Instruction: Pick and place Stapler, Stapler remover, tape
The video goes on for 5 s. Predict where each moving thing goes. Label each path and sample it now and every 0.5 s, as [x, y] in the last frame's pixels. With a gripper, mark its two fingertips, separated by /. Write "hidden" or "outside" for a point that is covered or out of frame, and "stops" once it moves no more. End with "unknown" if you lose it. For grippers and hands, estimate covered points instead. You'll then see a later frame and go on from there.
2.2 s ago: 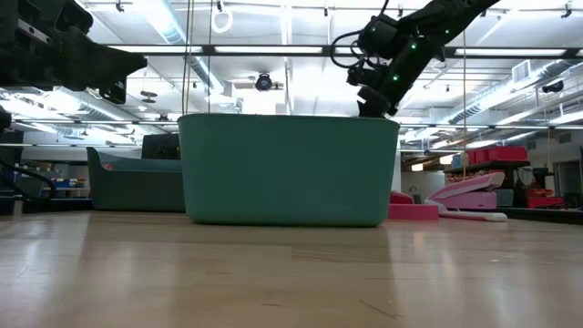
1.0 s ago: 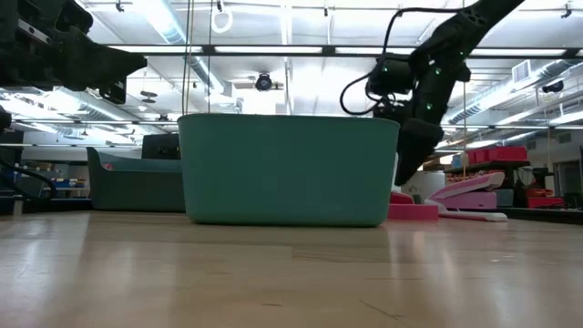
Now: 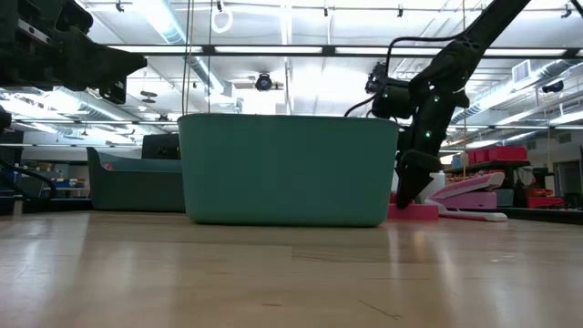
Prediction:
pink tape roll: [409, 211] [409, 211] [411, 211] [404, 198] [392, 153] [355, 94] [343, 49] [337, 35] [334, 25] [333, 19] [331, 7]
robot's left gripper: [141, 61]/[141, 61] [141, 61]/[141, 61] [141, 61]/[141, 61] [141, 61]/[141, 61] [141, 61]/[141, 61] [141, 61]/[141, 61] [141, 61]/[141, 61] [148, 44]/[148, 43] [149, 30]/[149, 29] outside [227, 8]/[228, 3]
robot's right gripper: [401, 208]/[399, 206] [404, 217]/[402, 215] [403, 216]/[403, 215] [395, 198]/[395, 198] [377, 146]/[377, 148] [345, 80]/[346, 85] [334, 28]/[334, 35] [329, 10]/[329, 18] outside/[326, 7] outside outside

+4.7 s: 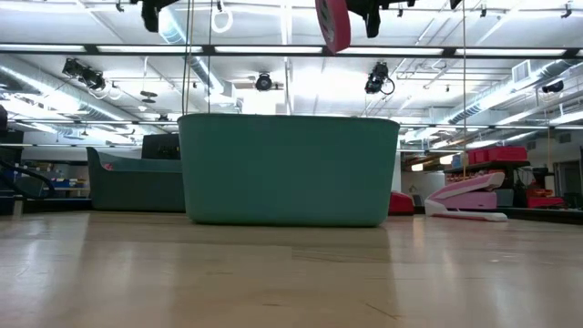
pink tape roll: [332, 16] [330, 0] [329, 0] [329, 0] [329, 0] [328, 0] [328, 0] [328, 0] [325, 0] [321, 0] [316, 0]
robot's left gripper: outside [241, 27]/[246, 12] [279, 24]/outside [301, 18]/outside [307, 12]/outside [313, 19]/outside [313, 18]/outside [315, 12]/outside [315, 11]/outside stops

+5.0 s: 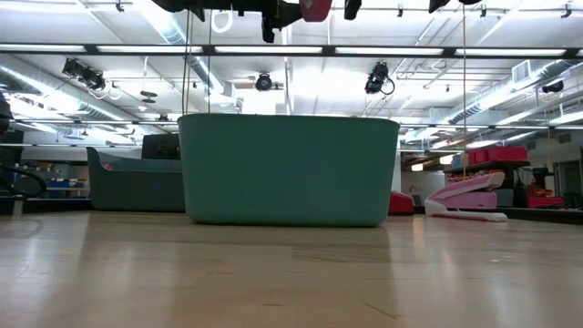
pink tape roll: [316, 0] [316, 0] [317, 0] [318, 0] [317, 0] [296, 16] [266, 42] [223, 89] [191, 130] [177, 165] [170, 174]
robot's left gripper: [317, 7]/outside [316, 8]/outside [317, 4]/outside [318, 4]/outside [317, 3]/outside [298, 9]/[301, 1] [267, 67]/[271, 61] [210, 114]/[216, 112] [172, 124]/[180, 124] [168, 124]/[185, 124] [167, 124]/[188, 125]

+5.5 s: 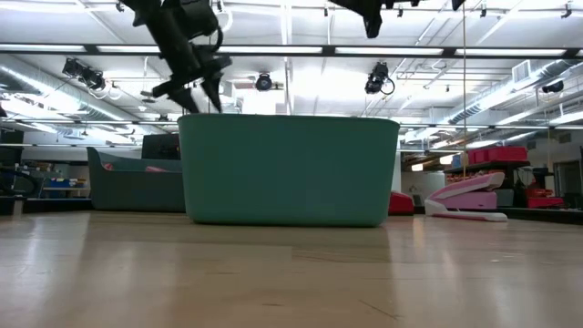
robot's left gripper: [200, 120]/[219, 113] [250, 89]/[265, 75] [254, 85]/[268, 70] stops
robot's right gripper: outside [339, 34]/[341, 46] [346, 56]/[354, 70] [387, 109]/[400, 115] [422, 151]/[438, 151] [440, 164]/[459, 162] [450, 169]/[471, 166] [455, 194]/[474, 188] [457, 198]/[474, 192] stops

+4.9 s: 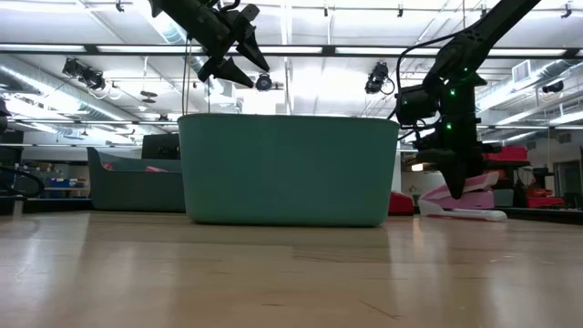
pink and white stapler: [462, 198] [452, 179] [435, 138] [386, 87] [365, 57] [344, 49] [320, 58] [298, 66] hidden hidden hidden
robot's left gripper: [254, 85]/[268, 70] [254, 85]/[268, 70] [254, 85]/[268, 70] [255, 84]/[269, 68] [261, 61]/[269, 45] [258, 9]/outside outside outside outside outside outside
robot's right gripper: [460, 197]/[470, 194] [452, 173]/[460, 173] [434, 132]/[443, 135] [382, 78]/[385, 87] [367, 43]/[367, 54] [346, 39]/[345, 51] [330, 65]/[328, 76] [306, 56]/[304, 66] [316, 102]/[314, 110] [322, 136]/[320, 143] [334, 172]/[331, 176]

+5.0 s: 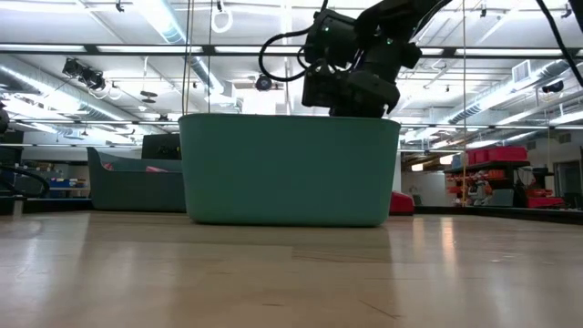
robot's right gripper: [334, 172]/[331, 176] [338, 170]/[331, 178] [329, 137]/[328, 149] [344, 111]/[346, 118] [365, 129]/[367, 133] [393, 169]/[388, 162] [385, 174]/[383, 166] [388, 190]/[385, 180] [384, 188]/[381, 181] [384, 200]/[382, 194] [383, 199]/[381, 194]

